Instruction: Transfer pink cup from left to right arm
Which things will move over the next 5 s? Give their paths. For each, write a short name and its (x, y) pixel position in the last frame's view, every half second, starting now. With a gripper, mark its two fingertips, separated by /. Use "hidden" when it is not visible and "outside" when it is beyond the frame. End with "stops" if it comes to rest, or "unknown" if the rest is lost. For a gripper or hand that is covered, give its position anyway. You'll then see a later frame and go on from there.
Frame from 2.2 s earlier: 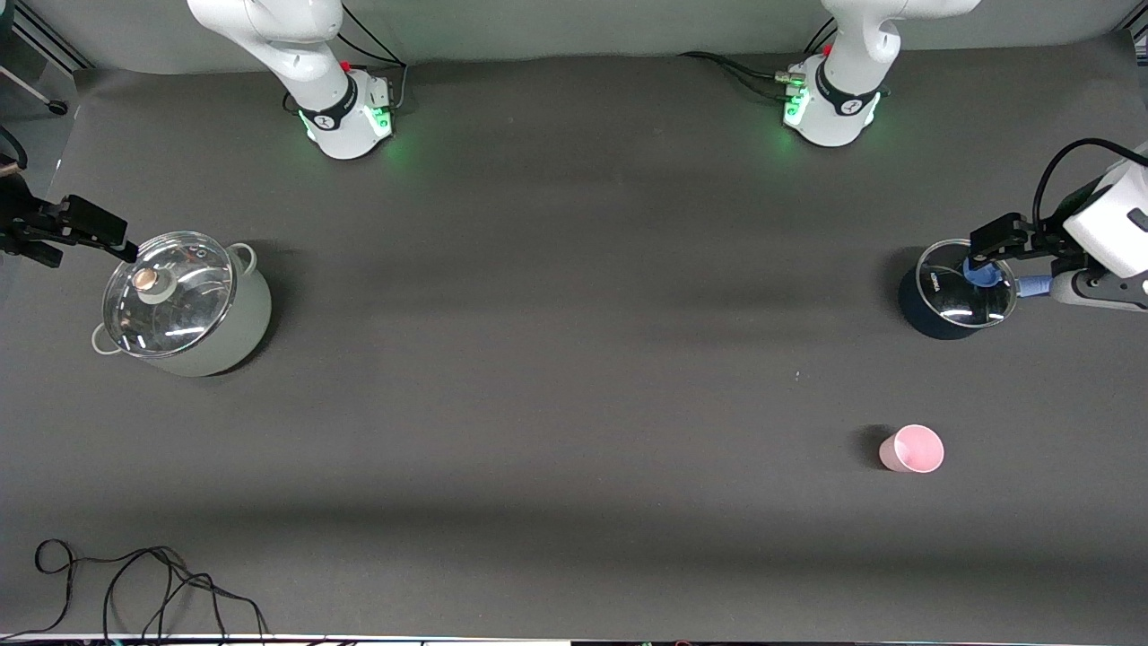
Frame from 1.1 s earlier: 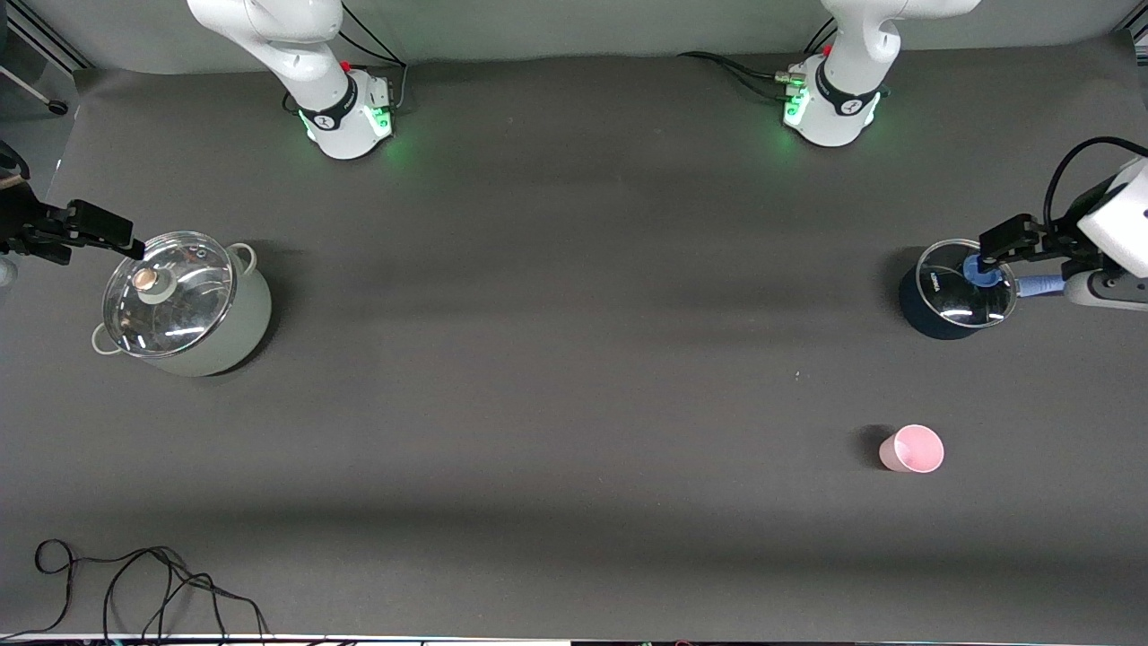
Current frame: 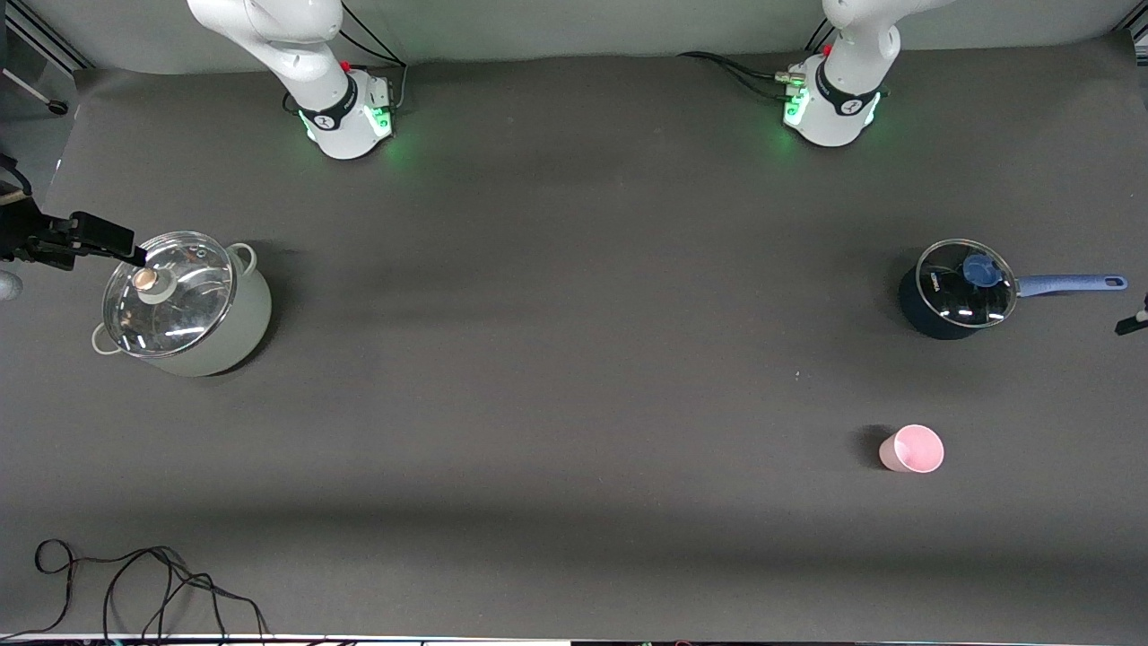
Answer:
pink cup: (911, 449) (911, 449) (911, 449) (911, 449) (911, 449) (911, 449) (911, 449) (910, 449) (912, 453) (915, 463) (864, 460)
robot's left gripper: (1119, 331)/outside (1089, 369)/(1127, 426) (1013, 393)/(1038, 447) (961, 406)/(985, 456) (940, 410)/(965, 458) (904, 421)/(927, 468) (892, 424)/(915, 471) (888, 430)/(908, 471) (890, 440)/(907, 472) (895, 451)/(913, 485) (847, 456)/(872, 492)

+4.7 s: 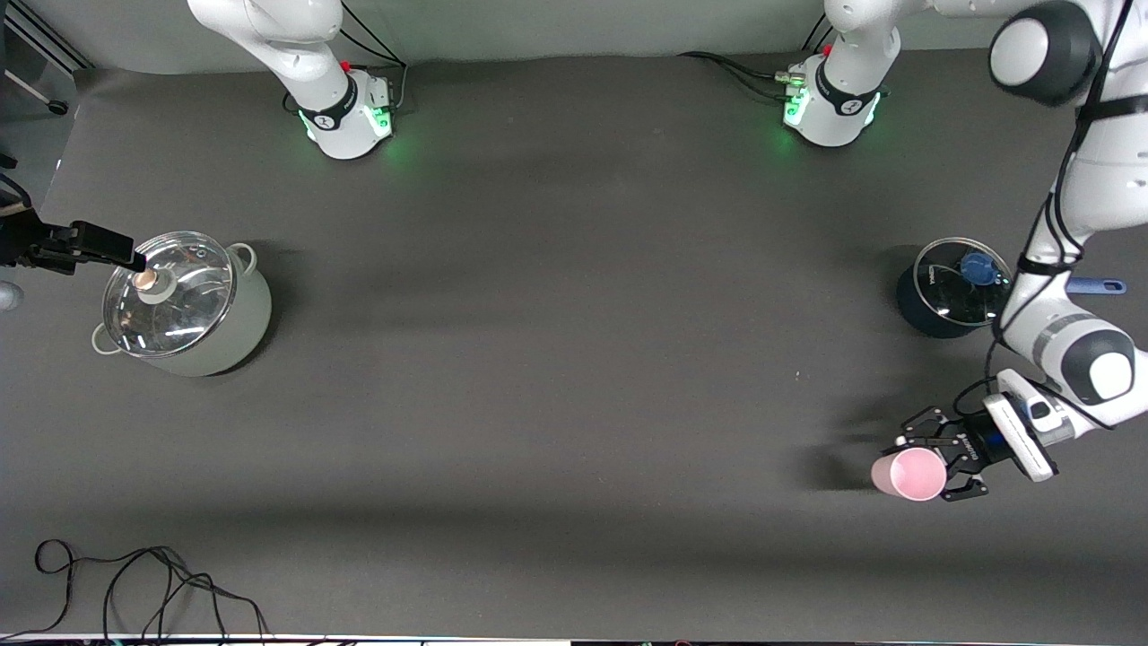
pink cup: (909, 474) (830, 449) (692, 349) (614, 275) (580, 242) (583, 244) (583, 244) (583, 246) (585, 246) (585, 249) (558, 267)
robot's left gripper: (885, 458)/(905, 494) (803, 437)/(830, 473) (670, 343)/(699, 378) (585, 256)/(613, 291) (566, 237)/(596, 273) (568, 239)/(598, 275) (567, 238)/(597, 274) (570, 241)/(600, 276) (570, 241)/(600, 276) (572, 243)/(603, 278) (571, 236)/(610, 282)
robot's right gripper: (77, 267)/(141, 265) (74, 268)/(137, 267) (131, 256)/(178, 276) (237, 222)/(273, 262) (364, 182)/(395, 231) (466, 161)/(502, 206) (527, 194)/(567, 236) (557, 200)/(601, 239) (560, 227)/(586, 250) (568, 243)/(572, 246) (550, 258)/(554, 262)

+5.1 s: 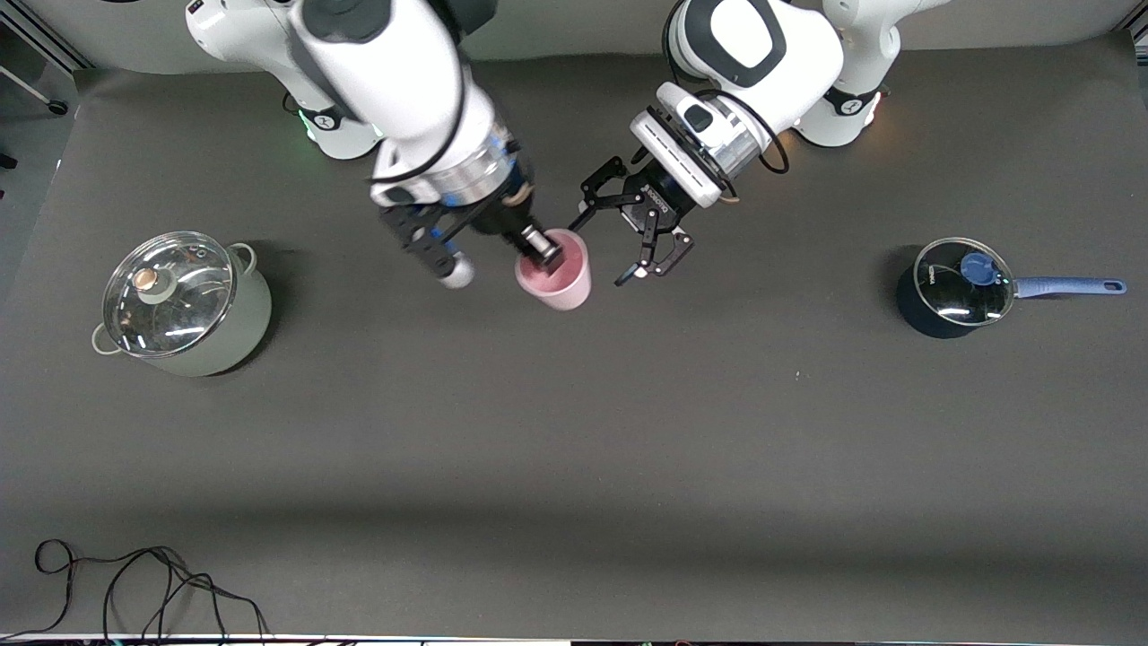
pink cup: (554, 269) (466, 298) (326, 299) (239, 324) (245, 365) (272, 377) (295, 383) (305, 386) stops
robot's left gripper: (571, 233)/(613, 283) (591, 254)/(638, 304) (677, 343)/(727, 390) (739, 372)/(778, 425) (796, 339)/(821, 393) (873, 305)/(906, 350) (942, 290)/(994, 327) (1004, 277)/(1073, 295) (1007, 260)/(1088, 268) (1006, 258)/(1087, 264) (1010, 253)/(1092, 254)
robot's right gripper: (541, 266)/(545, 269) (468, 298)/(472, 301) (312, 299)/(317, 301) (217, 322)/(223, 323) (228, 368)/(233, 368) (272, 383)/(277, 383) (288, 386)/(295, 386) (255, 380)/(297, 383) (186, 345)/(242, 348) (105, 277)/(173, 282) (85, 254)/(154, 261)

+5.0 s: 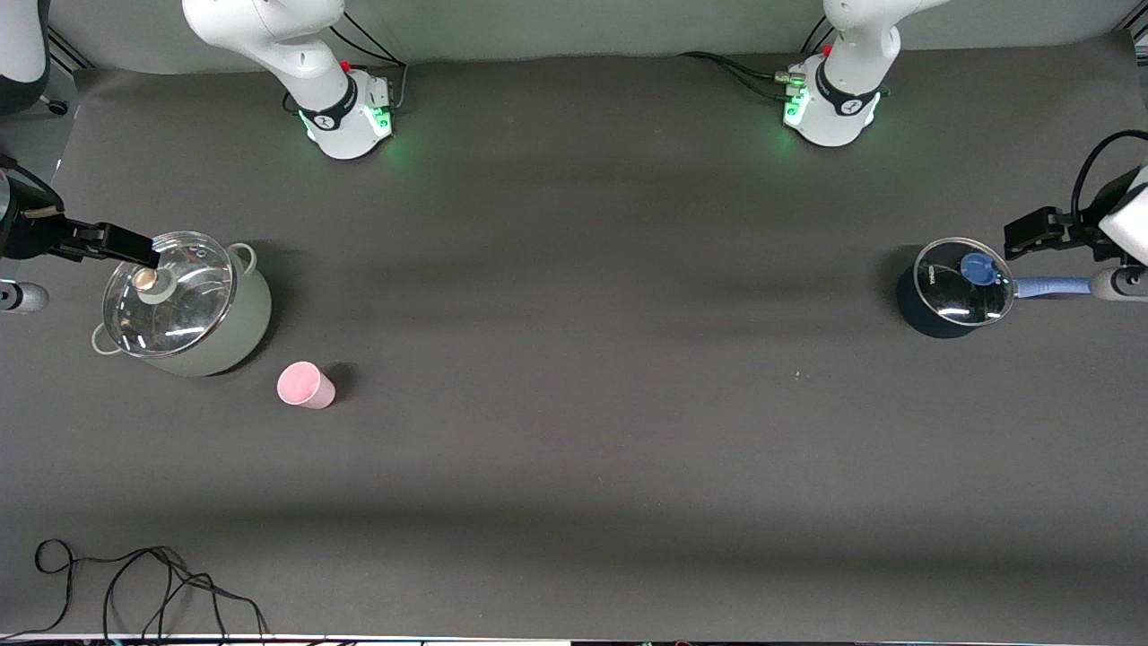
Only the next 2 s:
robot's left gripper: (1010, 253)/(1092, 254) (987, 256)/(1069, 260) (980, 252)/(1060, 257) (972, 250)/(1048, 255) (970, 251)/(1046, 257)

